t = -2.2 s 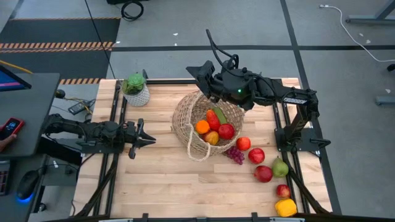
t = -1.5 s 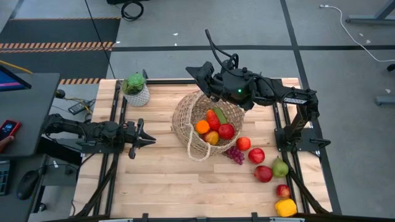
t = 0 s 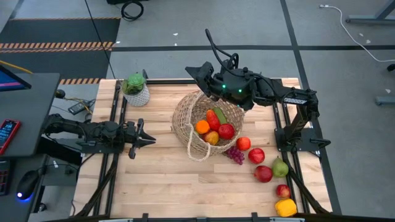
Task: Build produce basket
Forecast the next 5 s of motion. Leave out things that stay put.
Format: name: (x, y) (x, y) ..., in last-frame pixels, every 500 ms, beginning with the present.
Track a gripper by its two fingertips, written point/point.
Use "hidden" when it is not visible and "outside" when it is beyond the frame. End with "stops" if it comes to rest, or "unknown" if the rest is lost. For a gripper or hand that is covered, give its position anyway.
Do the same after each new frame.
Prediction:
robot's right gripper: (187, 68)/(195, 80) (187, 69)/(195, 80) (186, 75)/(196, 84) (188, 124)/(197, 117) (233, 168)/(240, 154) (250, 186)/(256, 169) (263, 183)/(266, 166) (274, 174)/(271, 157) (256, 167)/(259, 151) (246, 161)/(258, 152) (249, 158)/(261, 148)

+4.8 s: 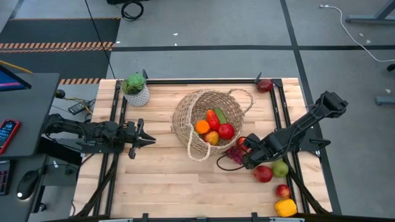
robot's right gripper: (246, 160)/(258, 151) (252, 156)/(262, 144) (252, 157)/(263, 147) (251, 161)/(264, 154) (247, 156)/(259, 146) (241, 145)/(252, 135) (240, 144)/(251, 134) (241, 149)/(252, 139) (251, 157)/(260, 145) (257, 163)/(266, 151) (256, 164)/(266, 154)

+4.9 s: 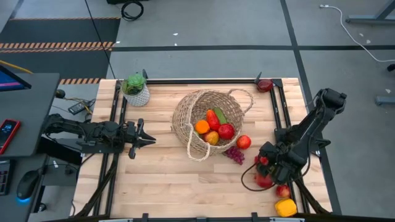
large red apple: (262, 162) (262, 162) (262, 160) (254, 160) (252, 142) (256, 127) (262, 109) (267, 92) (260, 95) (253, 97) (246, 97)
robot's right gripper: (257, 164)/(268, 153) (254, 166)/(264, 156) (254, 163)/(263, 154) (248, 163)/(251, 153) (253, 144)/(247, 134) (258, 127)/(250, 118) (264, 105)/(256, 99) (267, 89)/(264, 85) (254, 99)/(264, 82) (242, 107)/(253, 89) (235, 110)/(243, 96)

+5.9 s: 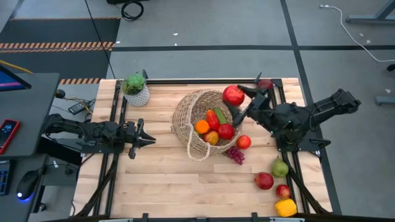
large red apple: (233, 96) (220, 112) (214, 121) (213, 126) stops
robot's right gripper: (224, 100)/(237, 86) (212, 115)/(219, 101) (207, 127)/(210, 112) (207, 135)/(208, 119) (208, 131)/(210, 115) (210, 132)/(215, 117) (209, 126)/(213, 111) (218, 93)/(227, 78) (234, 88)/(240, 75) (241, 135)/(244, 119) (254, 162)/(258, 148)

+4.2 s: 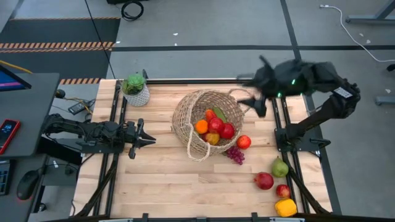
dark red pomegranate: (264, 181) (264, 181) (264, 181) (264, 181) (264, 181) (269, 182) (274, 184) (277, 184) (276, 181) stops
robot's right gripper: (237, 102)/(241, 87) (245, 147)/(249, 132) (259, 175)/(261, 159) (267, 181)/(265, 164) (265, 184)/(261, 168) (262, 189)/(259, 173) (262, 192)/(260, 176) (266, 191)/(264, 177) (269, 184)/(266, 174) (264, 181)/(263, 173) (267, 179)/(266, 173)

